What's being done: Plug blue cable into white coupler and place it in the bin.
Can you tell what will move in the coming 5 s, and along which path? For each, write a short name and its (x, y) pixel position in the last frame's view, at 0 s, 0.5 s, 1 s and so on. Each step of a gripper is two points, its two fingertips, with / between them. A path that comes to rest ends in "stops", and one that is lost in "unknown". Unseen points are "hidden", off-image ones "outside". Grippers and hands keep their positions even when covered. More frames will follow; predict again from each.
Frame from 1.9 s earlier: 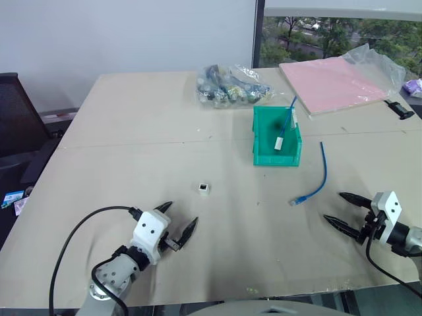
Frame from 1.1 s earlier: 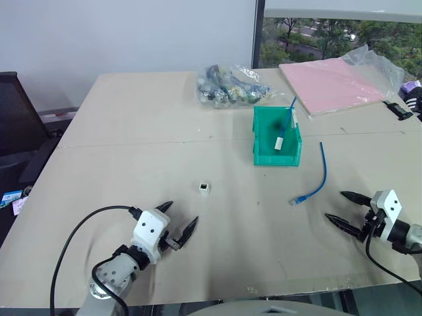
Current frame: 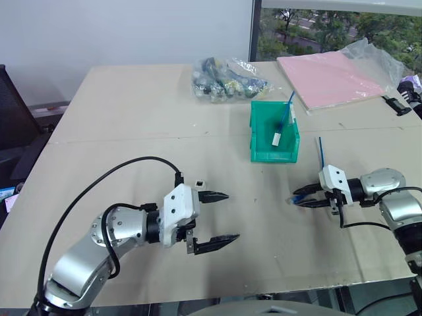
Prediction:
blue network cable: (319, 180) (303, 180) (293, 182) (292, 180) (296, 180) (317, 166) (328, 160) (333, 156) (333, 150) (331, 146) (328, 143)
left gripper: (229, 197)/(240, 235) (226, 176)/(236, 213) (244, 173)/(249, 202) (259, 182)/(262, 208) (267, 184)/(269, 189) (289, 174)/(290, 178) (298, 170)/(299, 173) (292, 158)/(297, 174) (257, 139)/(269, 160) (231, 153)/(247, 168) (205, 168)/(226, 176)
right gripper: (294, 204)/(293, 193) (266, 192)/(265, 184) (267, 188)/(273, 161) (301, 203)/(315, 178) (305, 208)/(316, 182) (302, 181)/(304, 165) (299, 166)/(299, 159) (302, 158)/(303, 155) (304, 150)/(306, 147) (301, 147)/(303, 144) (298, 144)/(300, 141)

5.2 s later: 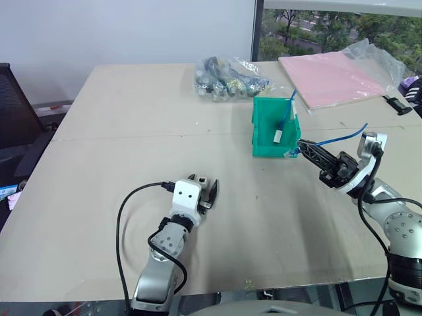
blue network cable: (327, 142) (315, 143) (301, 144) (291, 143) (293, 145) (291, 145) (278, 141) (256, 141) (261, 143) (286, 145) (283, 147)
white coupler: (202, 183) (220, 183) (242, 183) (255, 182) (255, 182) (254, 182) (254, 183) stops
left gripper: (195, 174)/(217, 179) (218, 176)/(231, 181) (244, 178)/(251, 186) (260, 180)/(263, 190) (260, 180)/(263, 191) (260, 180)/(263, 191) (259, 181)/(262, 191) stops
right gripper: (297, 143)/(299, 140) (283, 154)/(284, 150) (266, 168)/(266, 163) (254, 175)/(254, 170) (255, 180)/(254, 174) (254, 180)/(253, 175) (250, 177)/(249, 172) (243, 178)/(243, 173) (248, 177)/(248, 172) (254, 173)/(256, 169) (250, 175)/(251, 170)

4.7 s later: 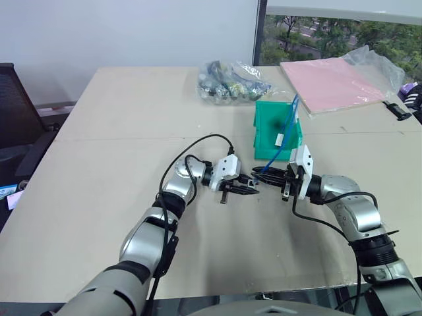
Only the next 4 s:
blue network cable: (283, 144) (284, 150) (288, 152) (292, 156) (282, 150) (277, 148) (277, 138) (279, 119) (279, 96)
white coupler: (251, 184) (253, 186) (253, 187) (253, 187) (252, 188) (251, 188) (249, 180) (257, 156) (267, 127)
left gripper: (256, 182)/(260, 192) (258, 184)/(262, 195) (258, 184)/(262, 195) (258, 184)/(262, 195) (257, 185)/(261, 195) (256, 185)/(260, 196) (259, 183)/(260, 200) (248, 159)/(259, 177) (232, 129)/(258, 144)
right gripper: (251, 174)/(252, 169) (249, 176)/(251, 171) (253, 179)/(254, 174) (255, 181)/(256, 176) (249, 180)/(250, 175) (247, 181)/(248, 176) (246, 169)/(248, 164) (259, 139)/(259, 134) (277, 96)/(282, 91)

